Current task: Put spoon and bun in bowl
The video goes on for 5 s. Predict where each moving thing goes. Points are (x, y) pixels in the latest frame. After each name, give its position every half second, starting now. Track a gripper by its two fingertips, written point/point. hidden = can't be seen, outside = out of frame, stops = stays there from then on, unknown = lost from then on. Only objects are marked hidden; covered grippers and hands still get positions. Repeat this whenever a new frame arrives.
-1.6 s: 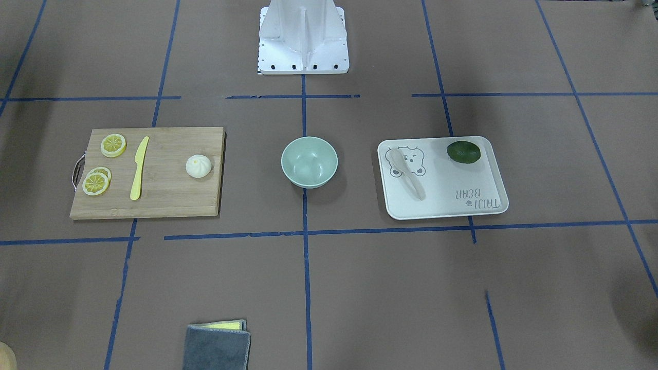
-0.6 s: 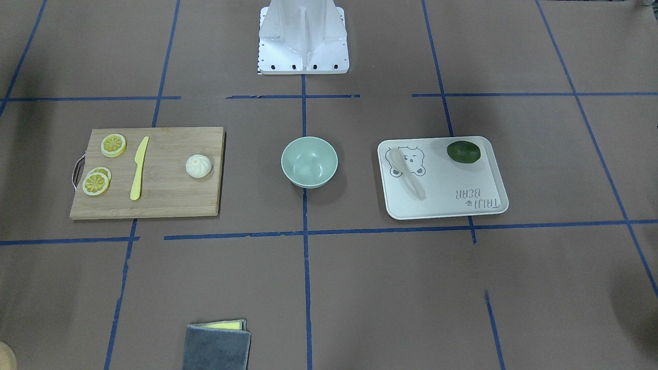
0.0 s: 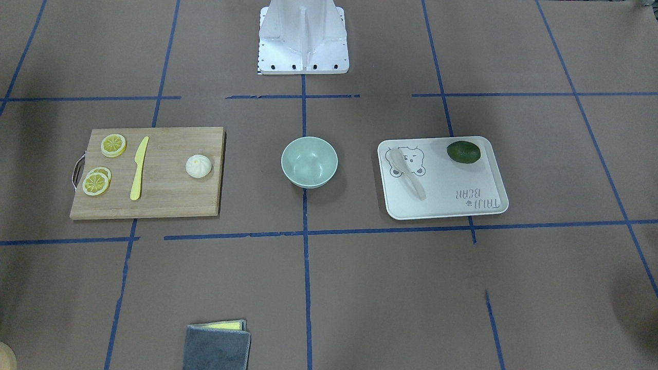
white spoon: (405, 173) (405, 173) (405, 173) (405, 173) (405, 173) (407, 173) (409, 174) (405, 175) (367, 180) (333, 178) (318, 175)
robot's left gripper: outside outside/(608, 176) (546, 196)/(502, 181) (481, 186)/(445, 186) (440, 186)/(414, 191) (426, 183)/(405, 187) (417, 185)/(411, 186) (412, 182)/(406, 184) (379, 184)/(373, 186) (336, 185)/(329, 187) (340, 179)/(320, 187)

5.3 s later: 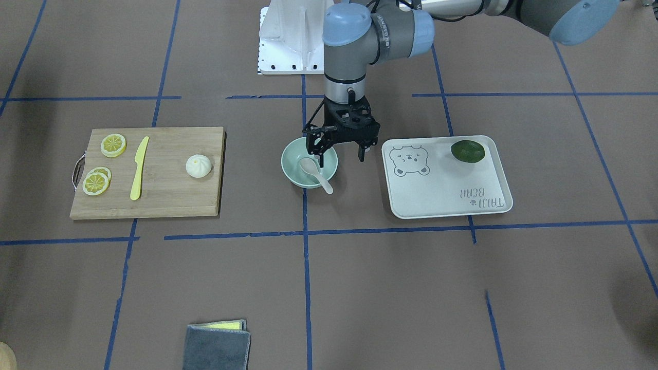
round white bun: (198, 165) (198, 165) (198, 165) (198, 165) (198, 165) (198, 165) (198, 165) (199, 165) (203, 159) (229, 153) (285, 149)
robot's left gripper: (358, 167)/(323, 174) (428, 174)/(386, 168) (603, 189)/(550, 174) outside outside stops
robot's right gripper: outside outside (48, 135)/(3, 155) (131, 136)/(87, 149) (182, 139)/(139, 147) (200, 164)/(162, 172) (206, 166)/(183, 171) (198, 166)/(196, 166) (202, 160)/(202, 161) (219, 148)/(218, 149) (286, 145)/(285, 145)

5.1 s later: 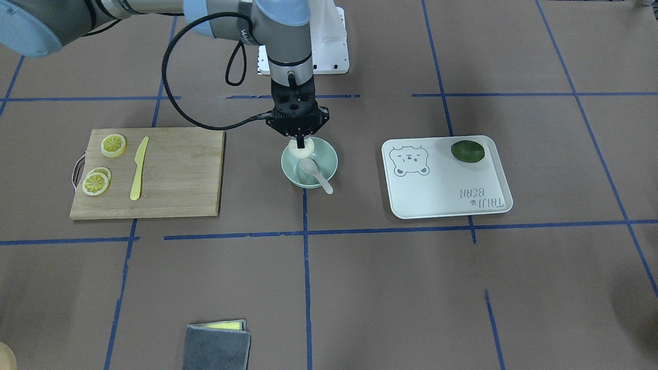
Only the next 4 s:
round white bun: (301, 148) (312, 154) (317, 160) stops
robot's right gripper: (300, 148)/(300, 148) (318, 150)/(306, 151) (323, 151)/(286, 154) (237, 182)/(191, 190) (57, 198)/outside outside outside outside outside

